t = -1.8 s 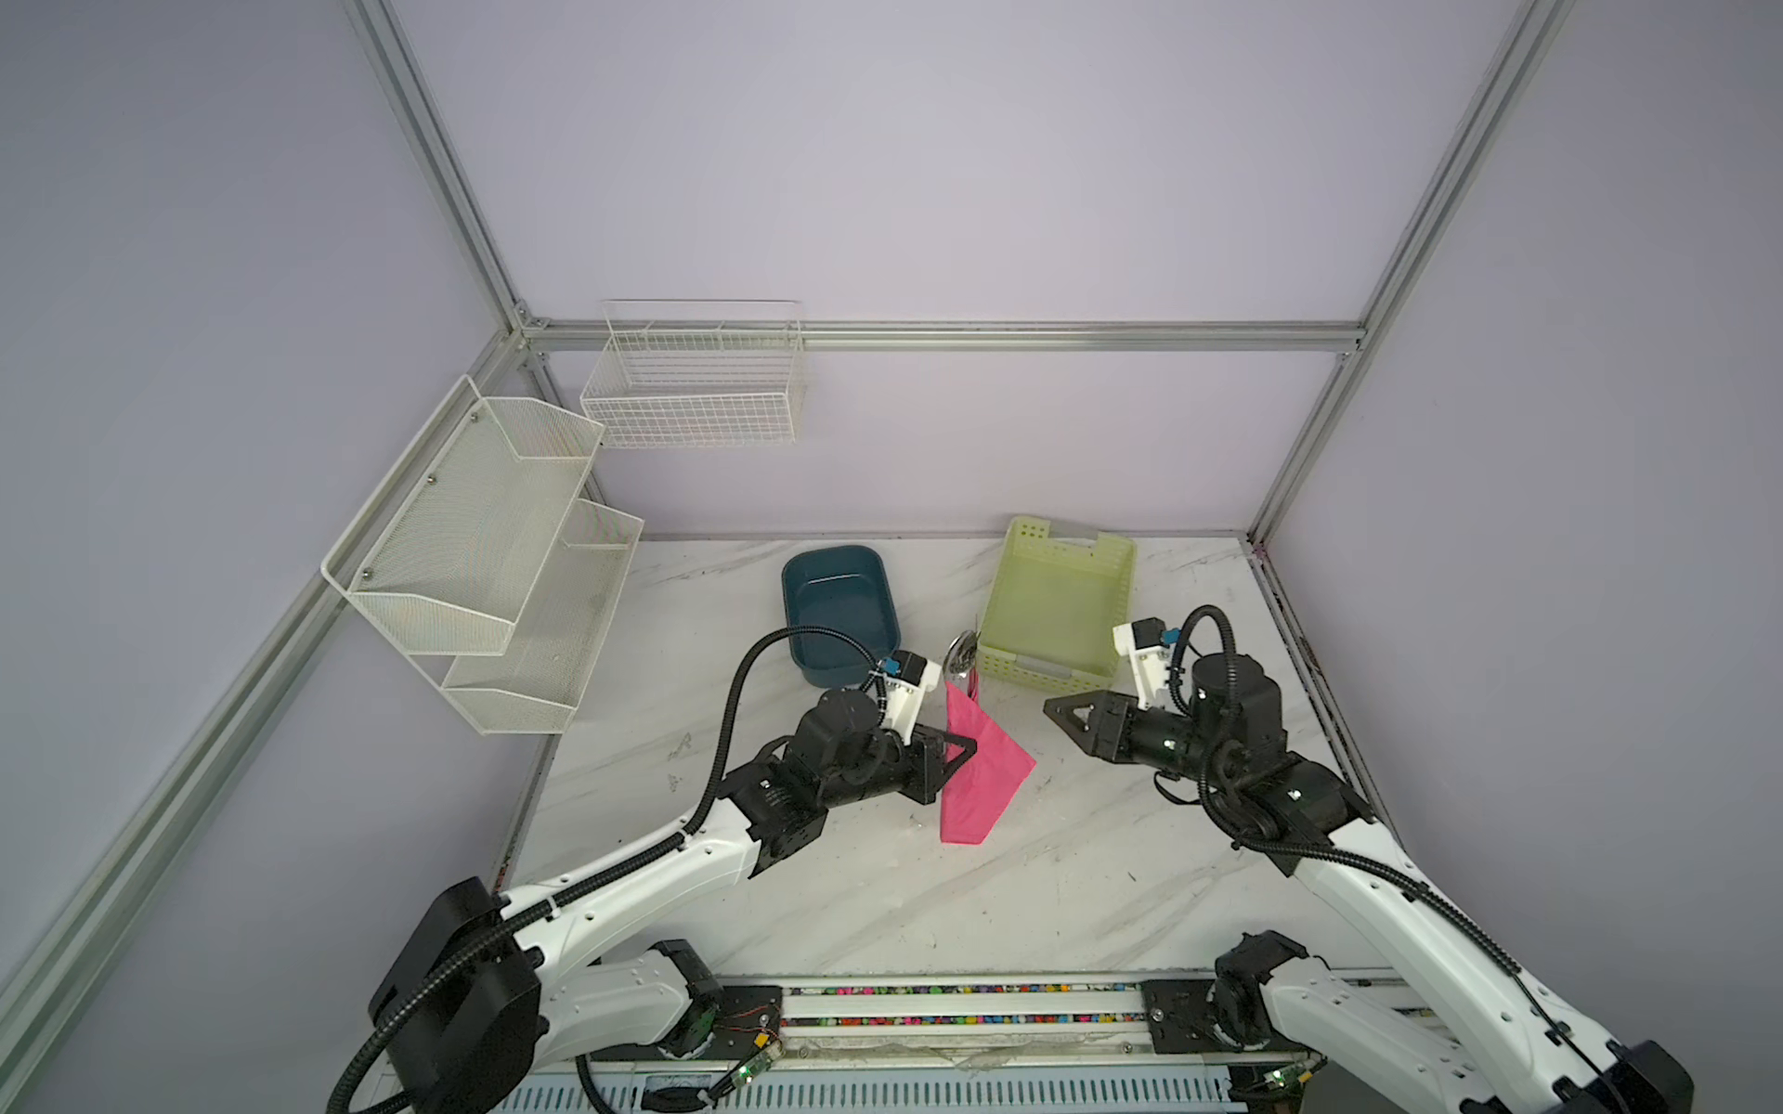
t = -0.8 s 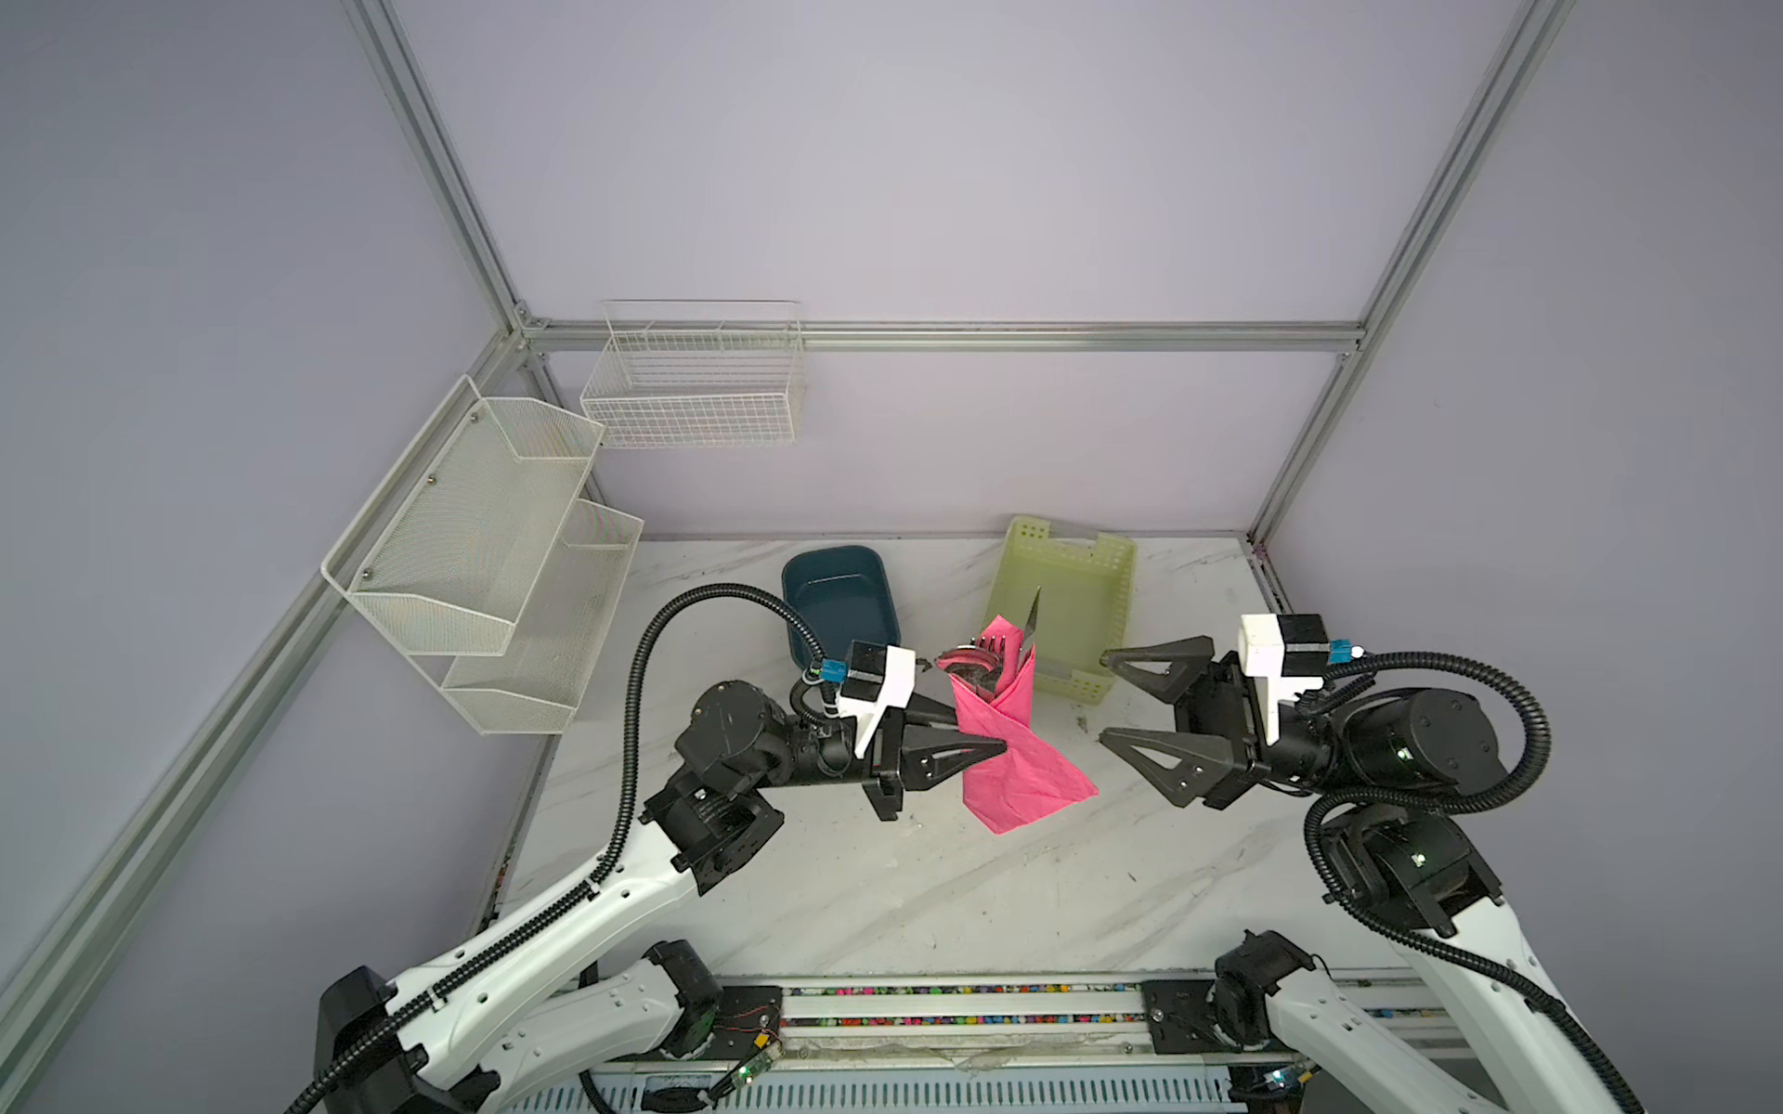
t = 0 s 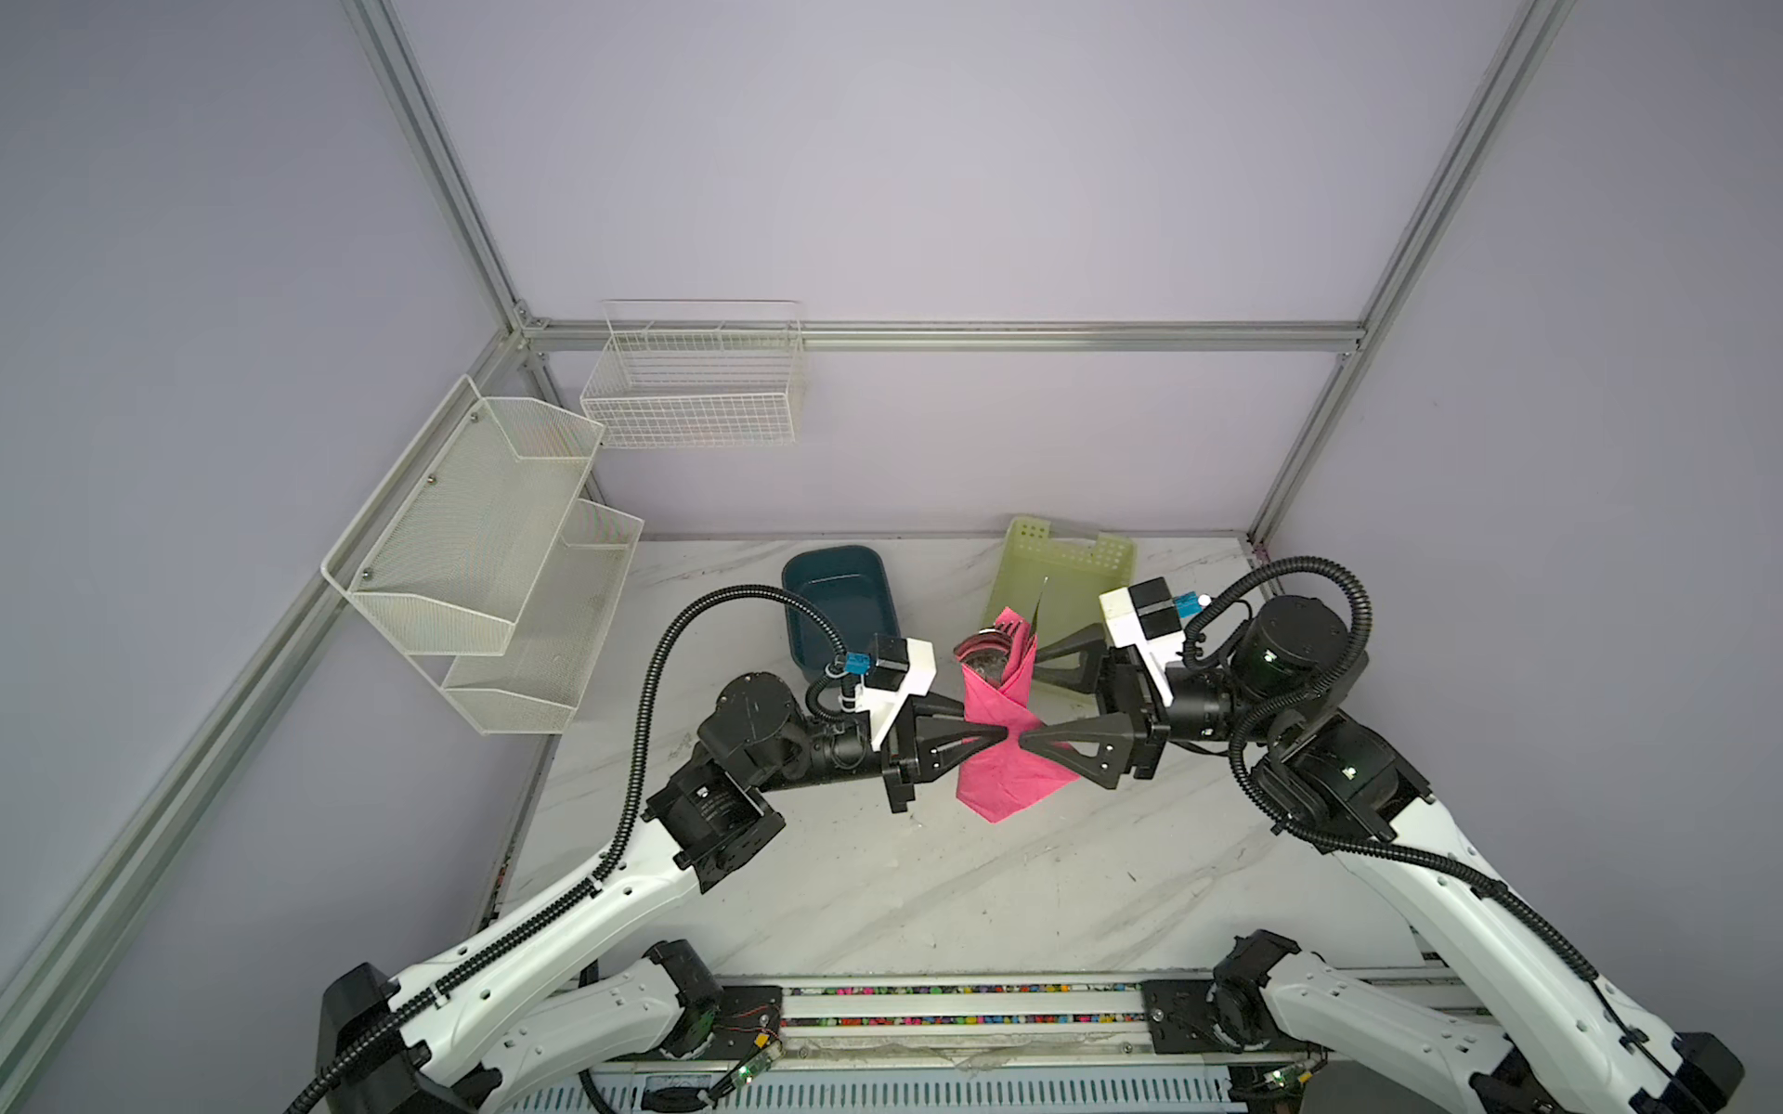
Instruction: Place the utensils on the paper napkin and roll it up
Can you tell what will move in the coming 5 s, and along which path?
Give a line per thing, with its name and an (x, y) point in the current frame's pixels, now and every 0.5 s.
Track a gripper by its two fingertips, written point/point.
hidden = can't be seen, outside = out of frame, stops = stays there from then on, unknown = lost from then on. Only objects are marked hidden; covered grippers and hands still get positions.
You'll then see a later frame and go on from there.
robot's right gripper: (1023, 739)/(1014, 671) (979, 749)/(969, 685) (974, 742)/(969, 694) (979, 724)/(980, 694) (983, 719)/(983, 702) (988, 719)/(988, 697) (988, 717)/(988, 705) (986, 719)/(986, 710) (986, 722)/(986, 712) (1001, 718)/(999, 707) (1002, 717)/(1000, 707)

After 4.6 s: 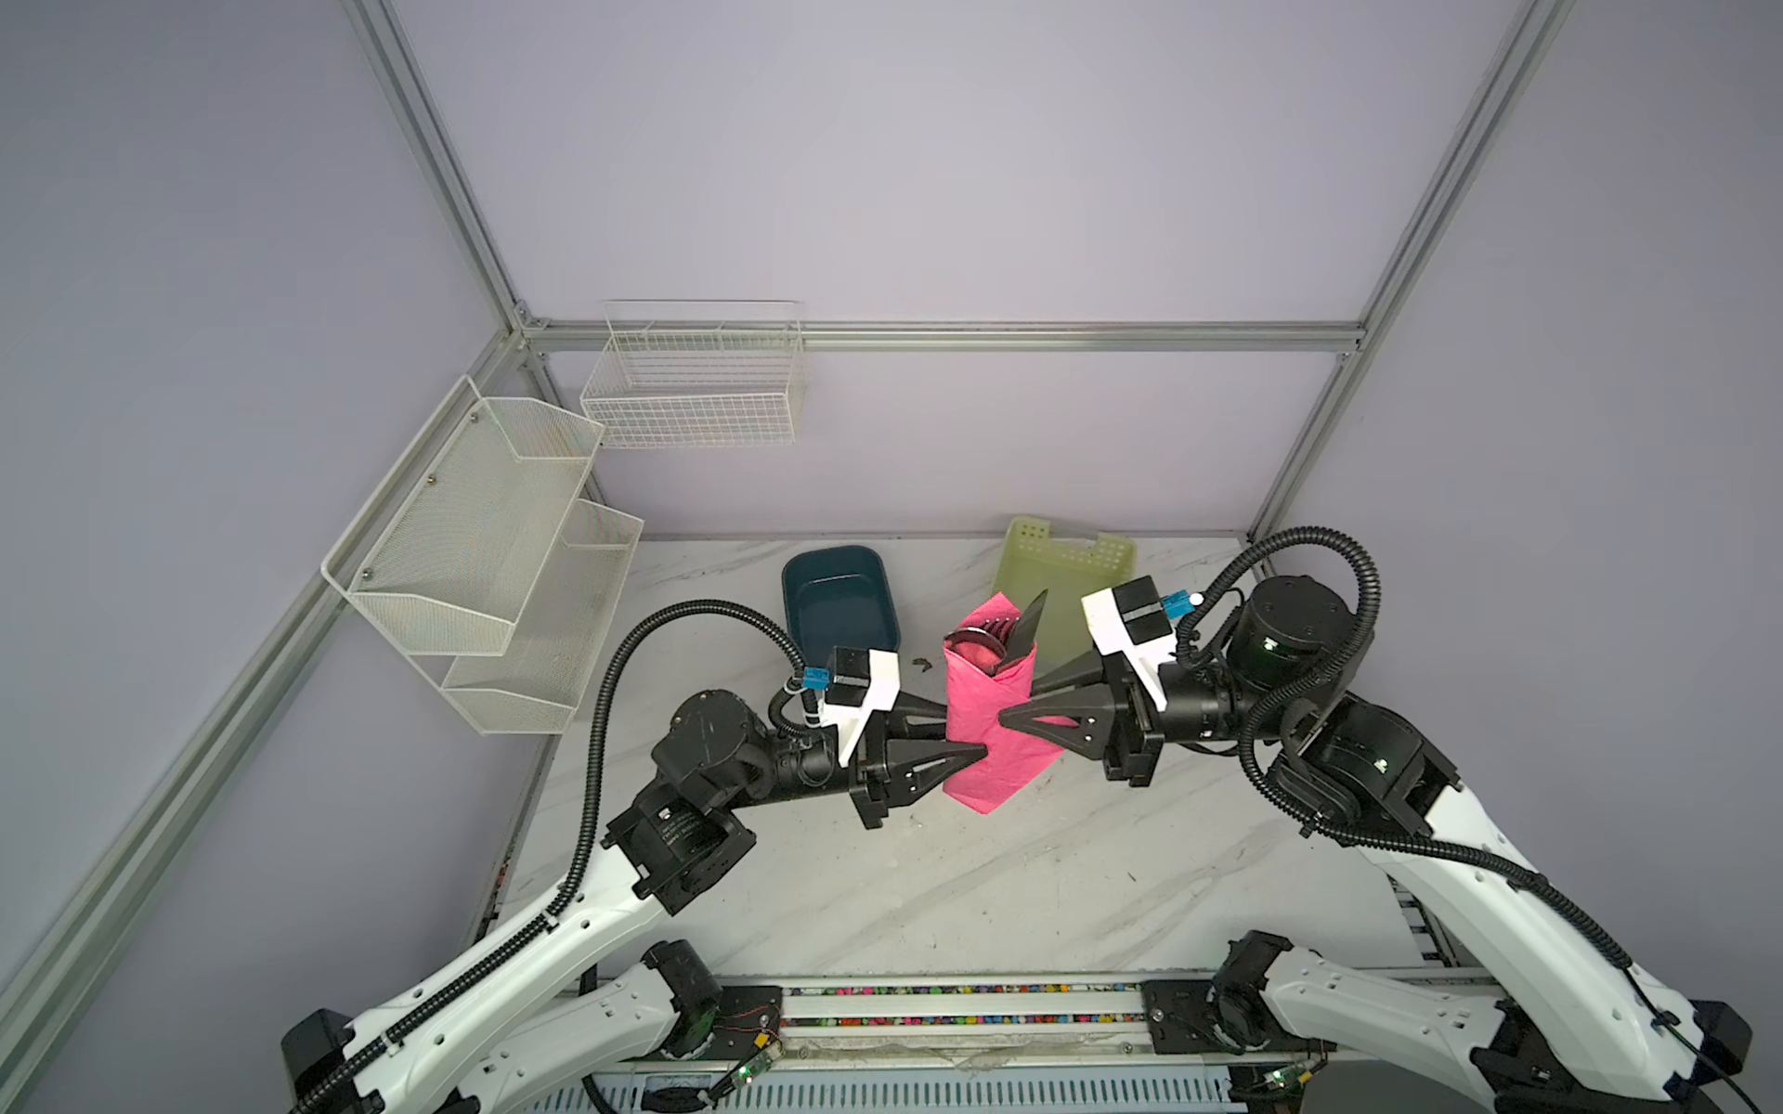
pink paper napkin: (997, 710) (997, 713) (979, 690) (965, 651) (966, 637) (965, 634) (963, 632) (961, 629) (975, 635) (981, 646) (987, 658)
metal spoon: (981, 710) (978, 710) (961, 692) (947, 656) (951, 640) (953, 639) (956, 638) (956, 638) (969, 643) (978, 657) (981, 669)
metal fork: (986, 702) (984, 702) (967, 683) (952, 644) (956, 629) (957, 629) (959, 629) (961, 629) (975, 635) (984, 649) (987, 661)
metal knife: (1003, 688) (1003, 688) (983, 658) (962, 618) (965, 604) (969, 603) (973, 602) (975, 602) (989, 613) (995, 629) (1000, 642)
robot's left gripper: (980, 720)/(985, 747) (989, 740)/(990, 748) (972, 722)/(974, 729) (955, 670)/(958, 676) (962, 664)/(966, 669) (970, 667)/(973, 672) (969, 664)/(973, 670) (974, 666)/(977, 672) (989, 674)/(991, 680) (994, 684)/(996, 691) (998, 695)/(1000, 702)
robot's right gripper: (1002, 717)/(1001, 707) (1002, 717)/(1000, 707) (1014, 709)/(1015, 669) (1038, 716)/(1038, 671) (992, 715)/(991, 673) (987, 699)/(990, 659) (984, 691)/(991, 654) (982, 691)/(988, 656) (982, 695)/(986, 664) stops

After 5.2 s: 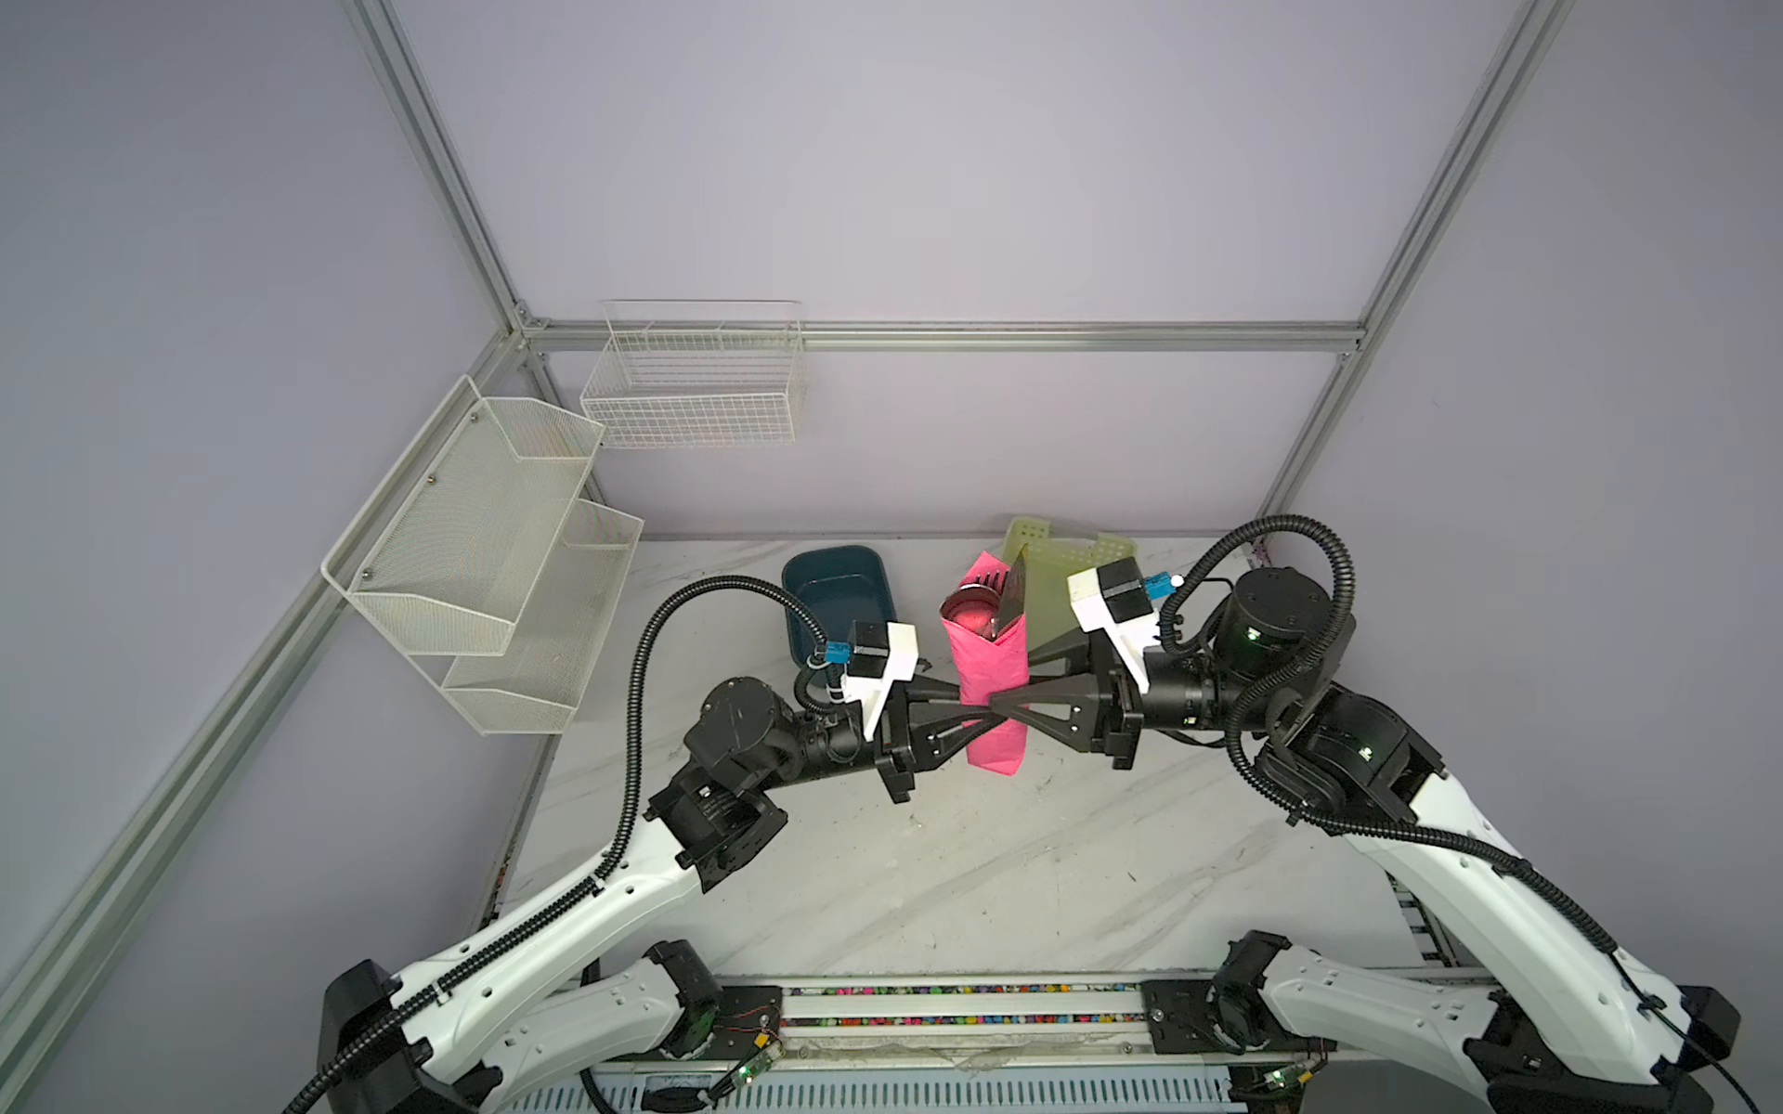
robot's left gripper: (1002, 701)/(1004, 708) (1004, 705)/(1005, 711) (996, 680)/(1009, 733) (1029, 693)/(1030, 747) (1016, 698)/(1017, 734) stops

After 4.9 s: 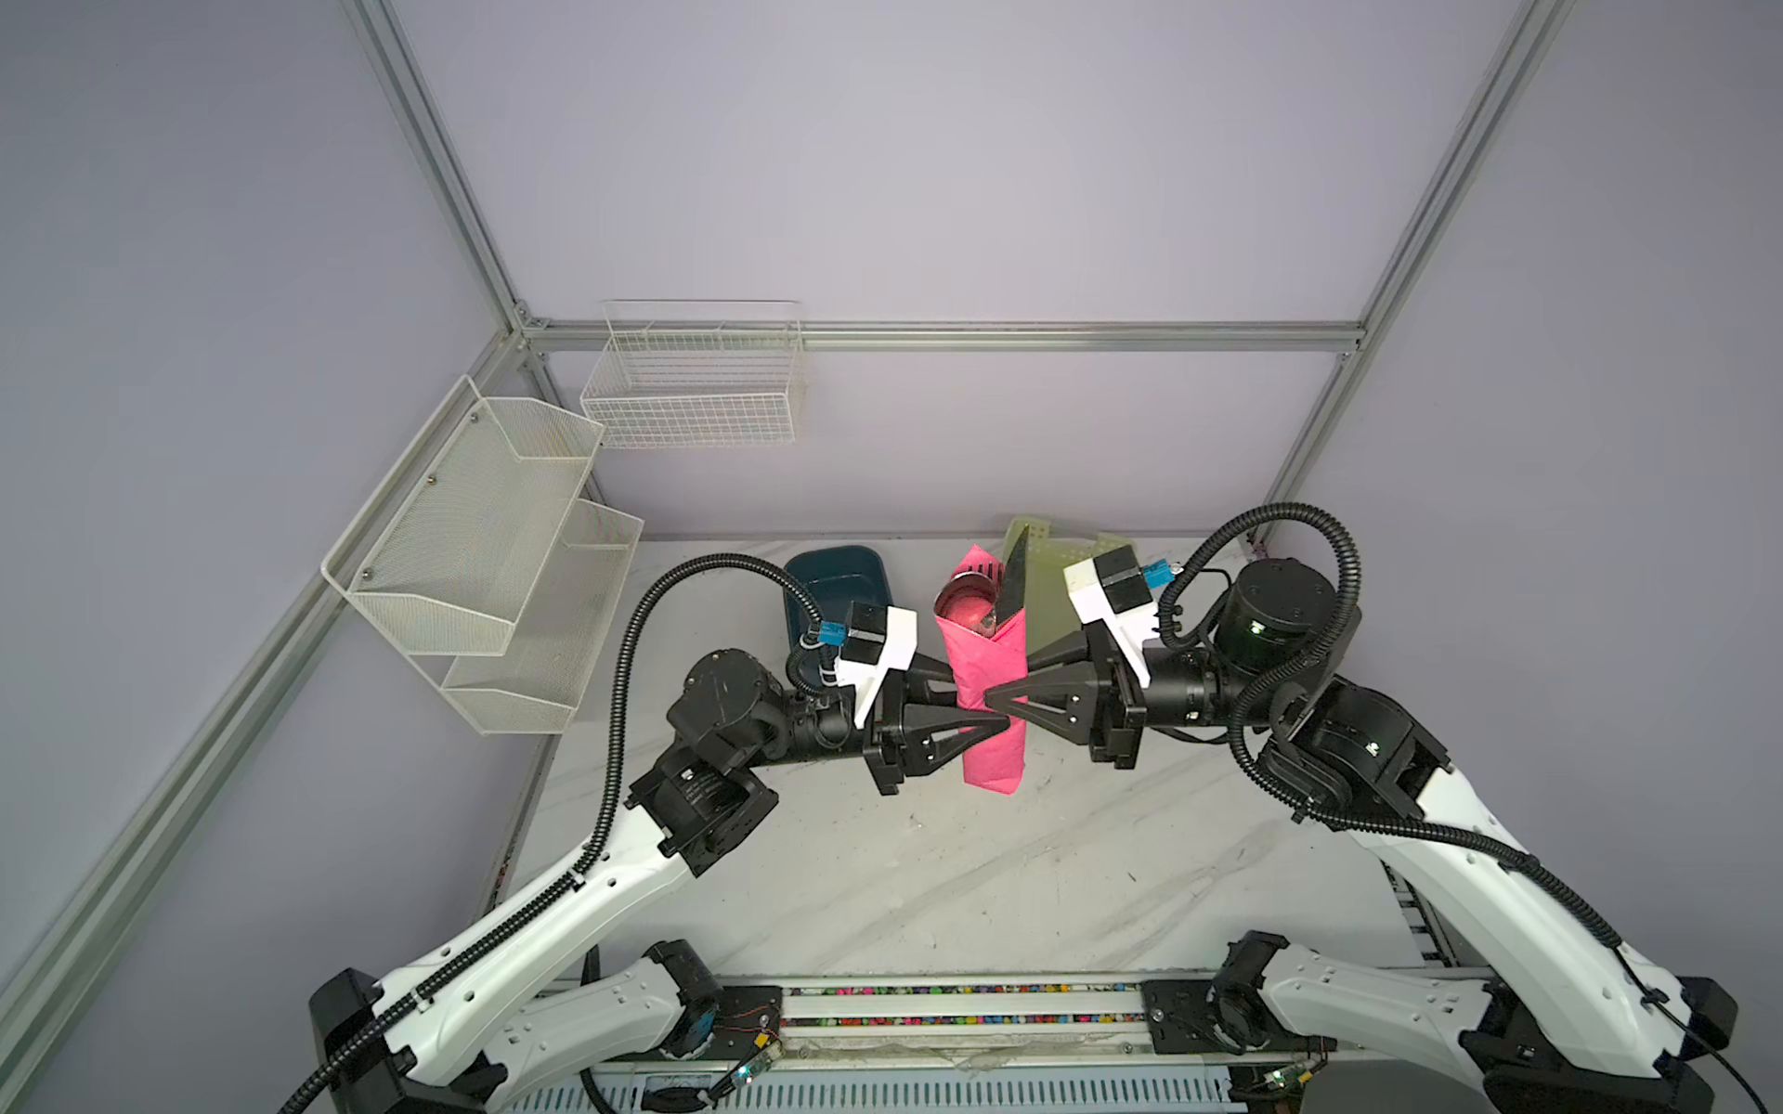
pink paper napkin: (986, 671) (986, 671) (987, 670) (988, 669) (988, 668) (986, 665) (984, 662) (984, 656) (982, 652) (975, 646) (982, 588)
metal spoon: (981, 677) (981, 677) (982, 676) (983, 675) (983, 675) (980, 676) (978, 673) (978, 667) (977, 663) (969, 652) (974, 581)
metal fork: (986, 668) (986, 668) (987, 668) (988, 668) (988, 668) (986, 668) (984, 665) (984, 659) (982, 654) (975, 642) (979, 576)
metal knife: (1006, 652) (1006, 652) (1008, 651) (1010, 650) (1010, 649) (1005, 648) (1003, 642) (1002, 637) (999, 633) (992, 626) (995, 563)
robot's left gripper: (1006, 694)/(1008, 724) (1006, 694)/(1008, 731) (1006, 696)/(1007, 732) (1007, 705)/(1008, 740) (1005, 704)/(1006, 713) (1002, 700)/(1002, 709) (1000, 695)/(1002, 703) (1000, 689)/(1001, 697) (999, 683)/(1001, 693) (960, 664)/(970, 700) (877, 661)/(900, 690)
robot's right gripper: (988, 690)/(987, 679) (988, 689)/(987, 678) (989, 692)/(989, 681) (992, 690)/(991, 679) (993, 690)/(991, 679) (1023, 701)/(1020, 668) (1014, 725)/(1012, 697) (1005, 723)/(1003, 699) (1004, 714)/(1003, 702) (1000, 711)/(1000, 701) (999, 629)/(1002, 623)

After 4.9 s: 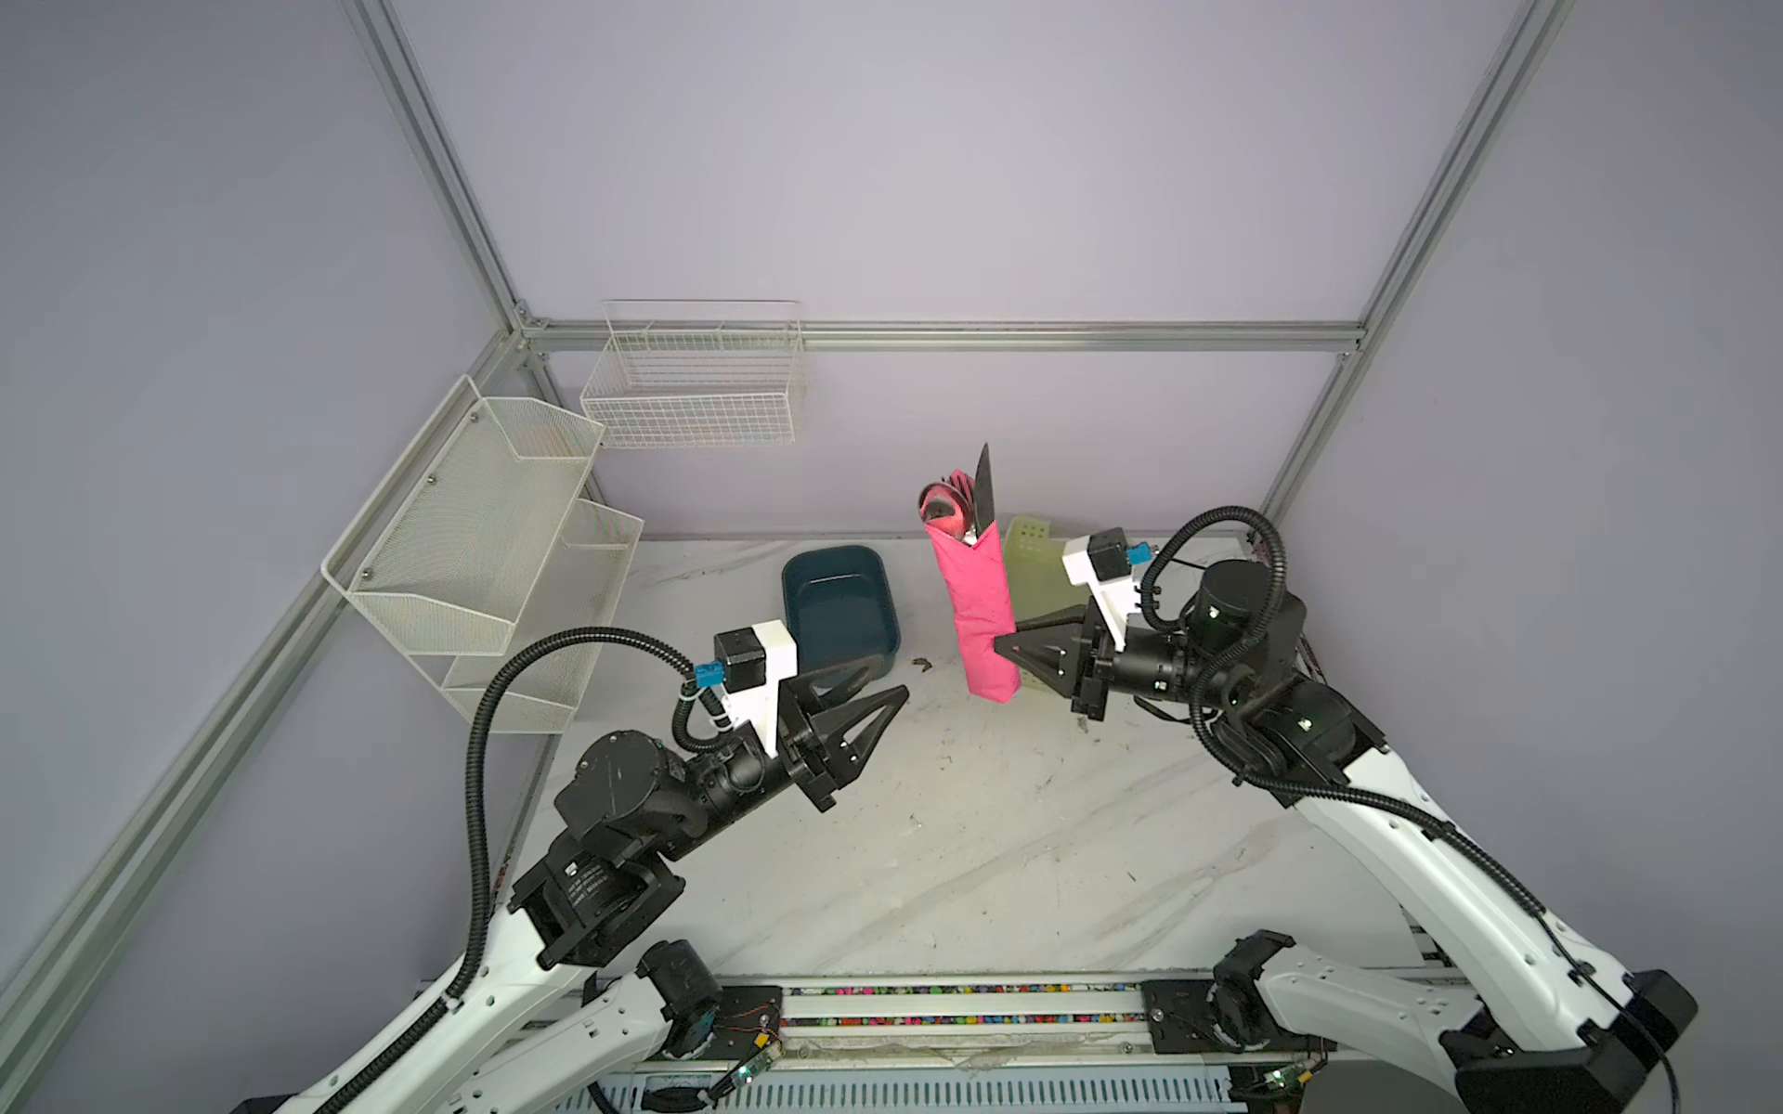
pink paper napkin: (975, 590) (1025, 571) (1034, 588) (1031, 588) (1021, 589) (1017, 598) (1017, 606) (1018, 611) (1024, 613) stops
metal spoon: (967, 585) (1022, 554) (1028, 572) (1026, 577) (1019, 582) (1016, 591) (1015, 597) (1018, 599) (1024, 599) stops
metal fork: (972, 579) (1025, 557) (1031, 575) (1029, 580) (1021, 584) (1016, 591) (1015, 597) (1018, 599) (1024, 599) stops
metal knife: (989, 565) (1034, 546) (1039, 567) (1036, 572) (1026, 578) (1021, 585) (1020, 591) (1024, 594) (1029, 596) stops
robot's left gripper: (887, 659)/(908, 688) (858, 688)/(885, 714) (852, 708)/(882, 731) (831, 693)/(863, 714) stops
robot's right gripper: (997, 643)/(999, 637) (1031, 602)/(1034, 602) (1032, 608)/(1035, 611) (1028, 602)/(1031, 606) (1019, 603)/(1021, 607) (1017, 606)/(1019, 610) (1016, 623)/(1019, 627) (1019, 631)/(1022, 635) (1027, 633)/(1030, 637) (1033, 634)/(1037, 638) (1038, 627)/(1052, 637)

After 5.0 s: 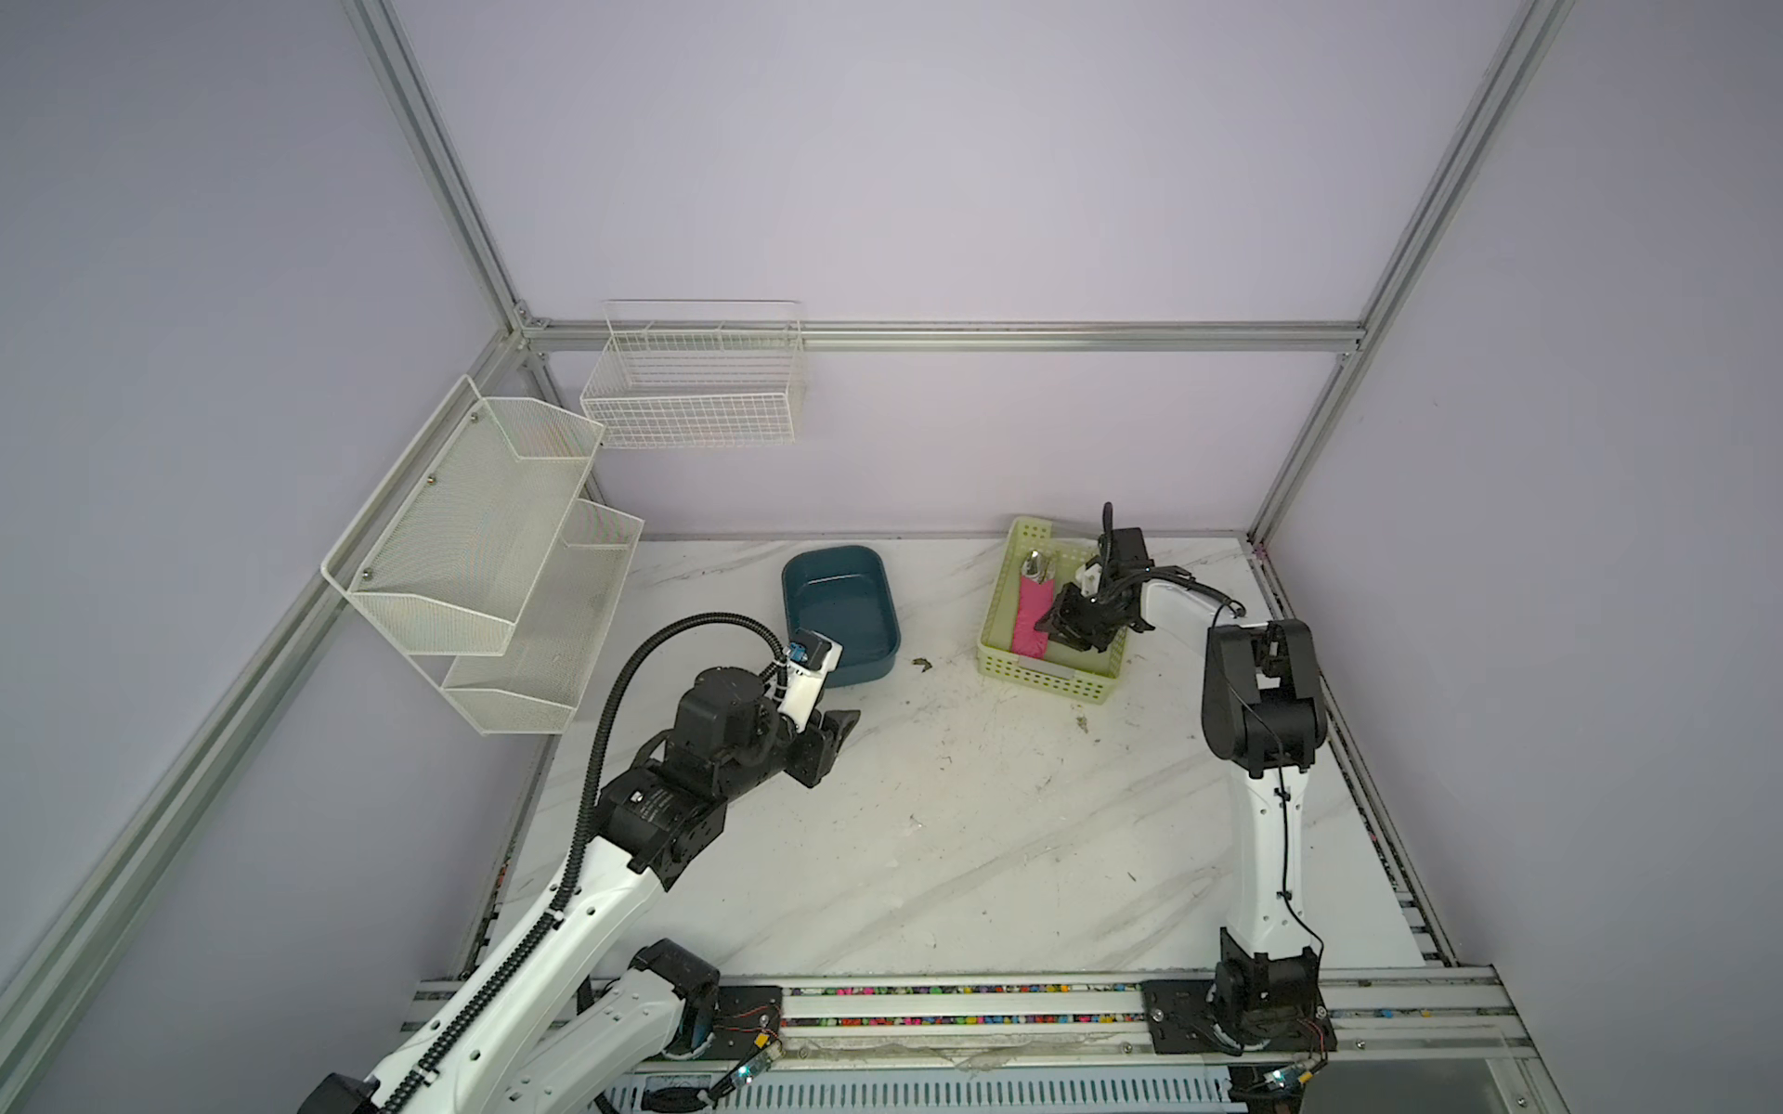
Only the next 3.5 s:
robot's left gripper: (827, 695)/(858, 714) (826, 695)/(857, 714) (803, 685)/(868, 720) (764, 676)/(838, 693) (692, 702)/(767, 696) (679, 707)/(749, 703) (679, 686)/(747, 681) (681, 689)/(748, 685)
robot's right gripper: (1038, 628)/(1051, 638) (1040, 618)/(1062, 633) (1041, 600)/(1084, 627) (1105, 531)/(1159, 556) (1190, 617)/(1253, 645) (1167, 648)/(1229, 666) (1135, 642)/(1198, 649) (1135, 642)/(1199, 649)

